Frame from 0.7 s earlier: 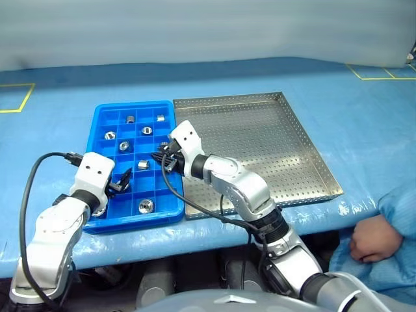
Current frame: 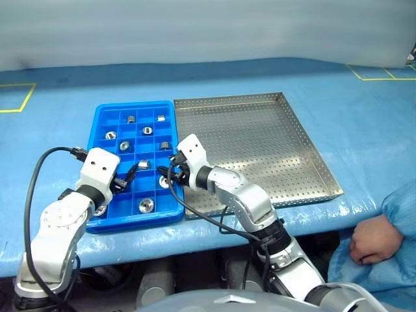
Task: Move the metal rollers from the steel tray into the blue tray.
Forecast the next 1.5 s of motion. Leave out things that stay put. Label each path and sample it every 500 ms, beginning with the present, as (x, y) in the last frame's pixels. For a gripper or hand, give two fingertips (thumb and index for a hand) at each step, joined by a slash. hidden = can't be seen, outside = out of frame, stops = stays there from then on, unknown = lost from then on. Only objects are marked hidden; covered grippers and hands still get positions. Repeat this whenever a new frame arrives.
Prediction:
left gripper: (113, 155)/(138, 164) (140, 144)/(167, 160) (144, 147)/(170, 162) (140, 149)/(167, 165)
right gripper: (157, 168)/(170, 157) (204, 152)/(219, 135) (214, 148)/(234, 132) (213, 153)/(232, 137)
human hand: (362, 262)/(356, 260) (364, 257)/(355, 252) (362, 205)/(359, 211) outside

